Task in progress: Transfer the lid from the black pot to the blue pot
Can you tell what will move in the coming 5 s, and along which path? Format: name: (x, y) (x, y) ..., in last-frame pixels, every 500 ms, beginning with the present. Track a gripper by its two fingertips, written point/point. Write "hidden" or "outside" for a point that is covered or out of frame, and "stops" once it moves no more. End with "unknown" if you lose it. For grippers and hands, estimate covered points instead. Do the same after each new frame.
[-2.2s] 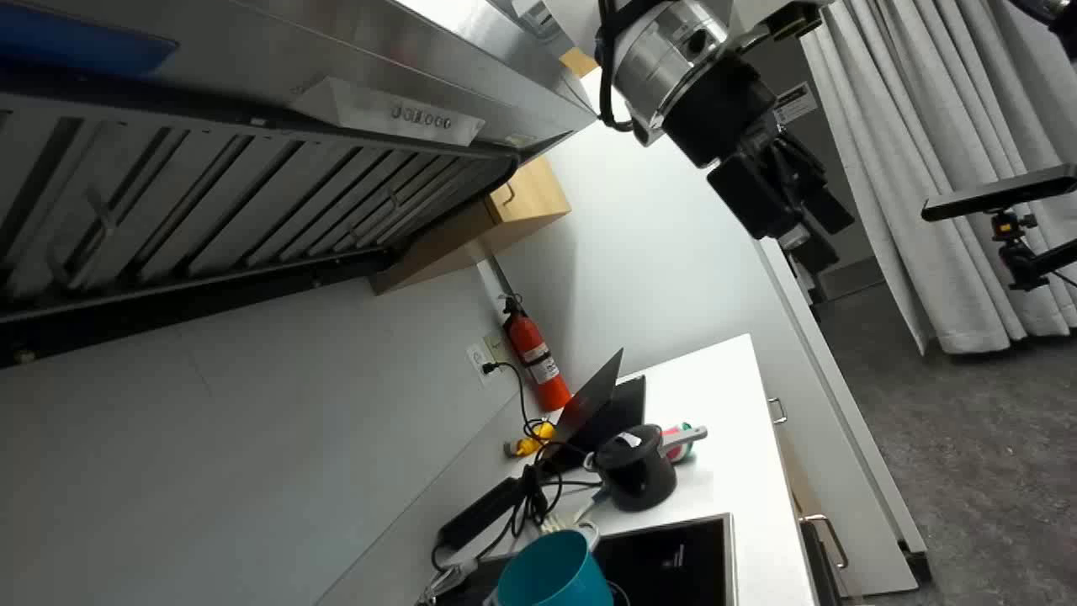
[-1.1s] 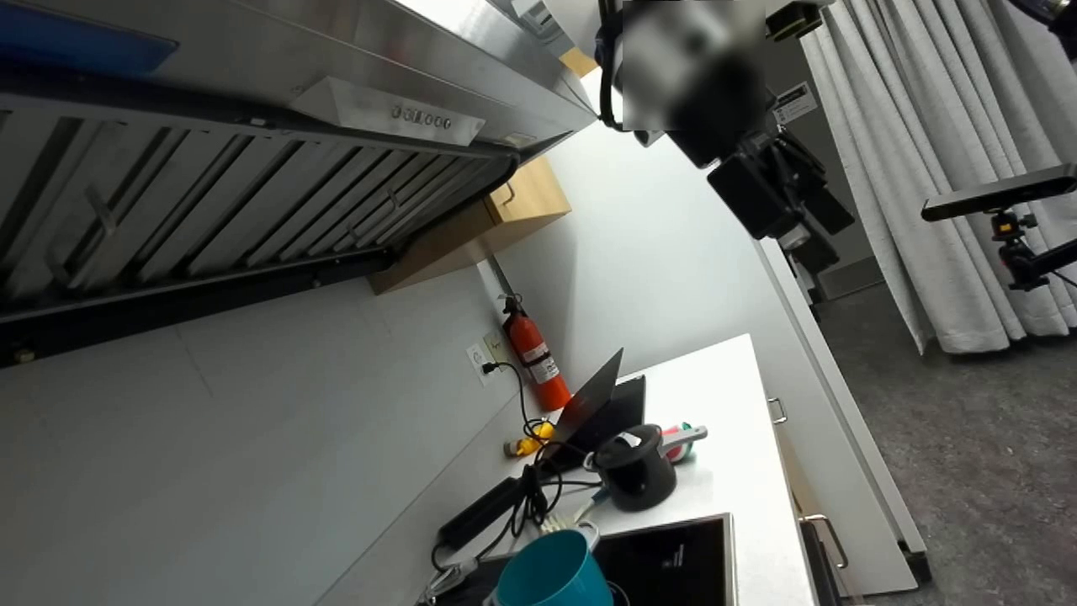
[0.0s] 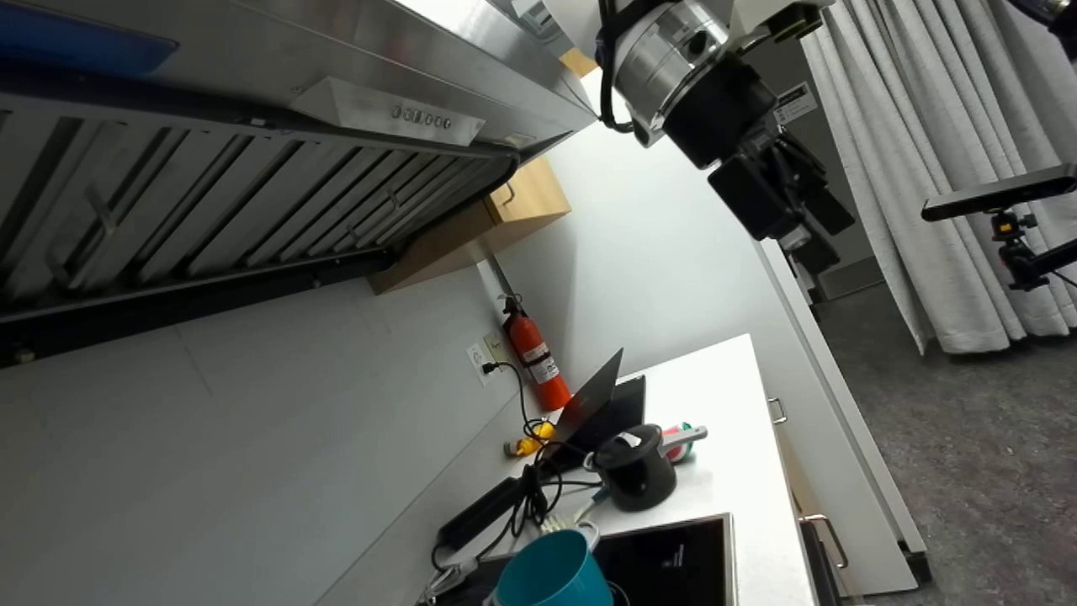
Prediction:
gripper: (842, 227)/(826, 264) (852, 236)/(838, 276) (870, 283)/(858, 331) (818, 335)/(790, 380) (750, 337)/(711, 372) (740, 340)/(701, 375) (738, 347)/(700, 382) (701, 350)/(663, 385) (672, 367)/(633, 401) (660, 378)/(620, 410) (649, 390)/(610, 422)

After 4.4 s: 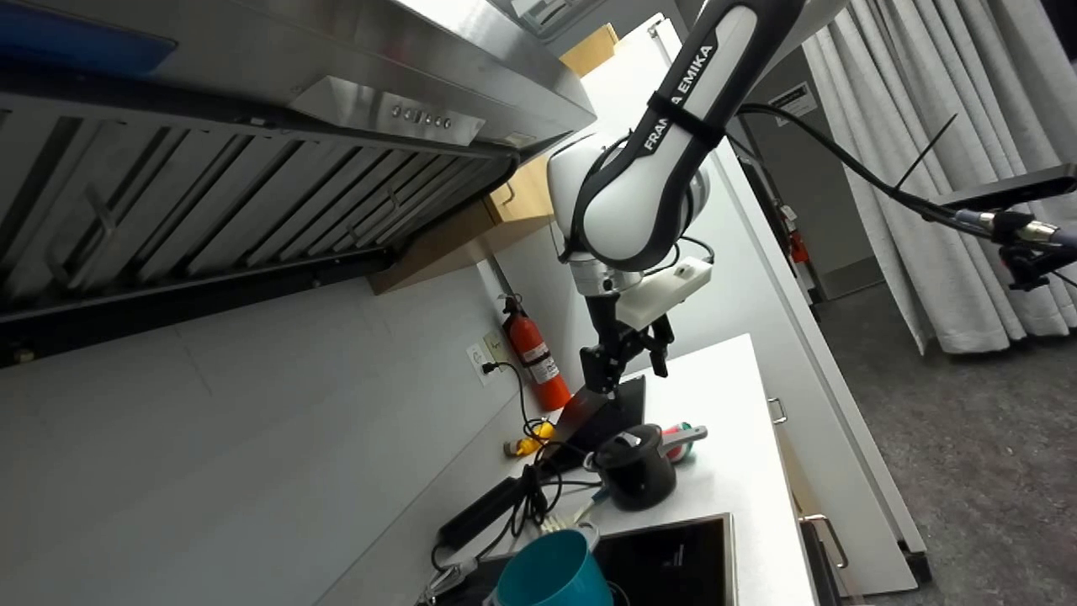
glass pot lid with black rim: (628, 446) (628, 446) (628, 446) (628, 446) (628, 446) (628, 446) (624, 444) (605, 439) (571, 452) (537, 465) (533, 508)
gripper: (661, 376)/(621, 408) (652, 387)/(613, 419) (642, 399)/(603, 431) (644, 408)/(606, 441) (642, 414)/(605, 447) (635, 425)/(610, 447) (623, 434)/(618, 438) (600, 426)/(594, 431) (567, 417)/(560, 422) (533, 448)/(526, 454) (528, 493)/(521, 500)

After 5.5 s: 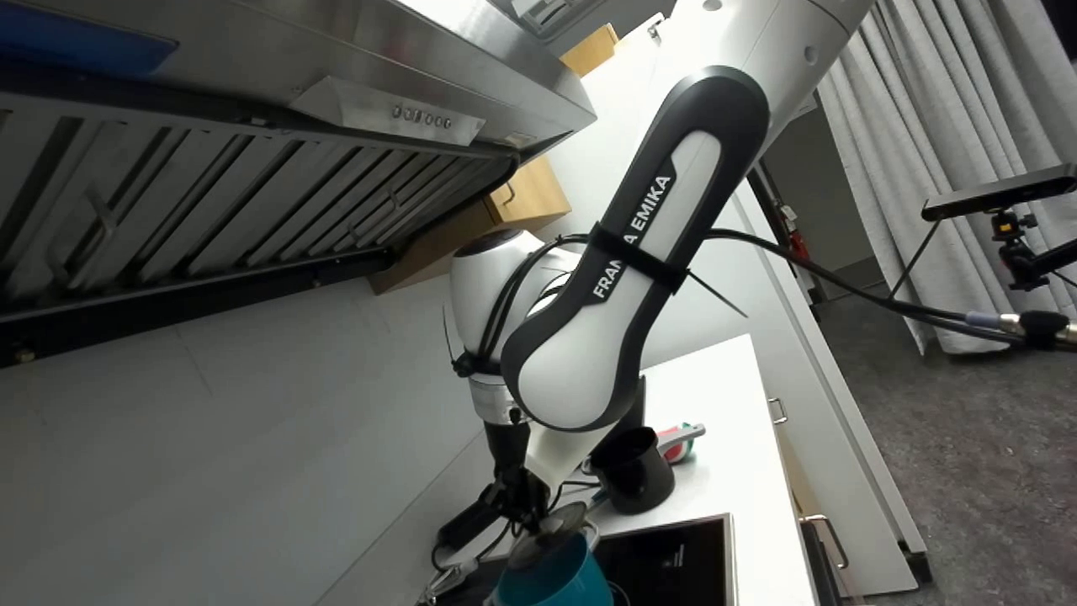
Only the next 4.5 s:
glass pot lid with black rim: (547, 535) (533, 553) (537, 559) (548, 562) stops
gripper: (540, 519)/(533, 526) (523, 535)/(516, 543) (527, 542)/(520, 551) (546, 538)/(535, 553) (564, 520)/(529, 567) (562, 499)/(519, 554) (584, 466)/(545, 520) (635, 443)/(597, 496) (689, 425)/(643, 475) (730, 399)/(676, 444)

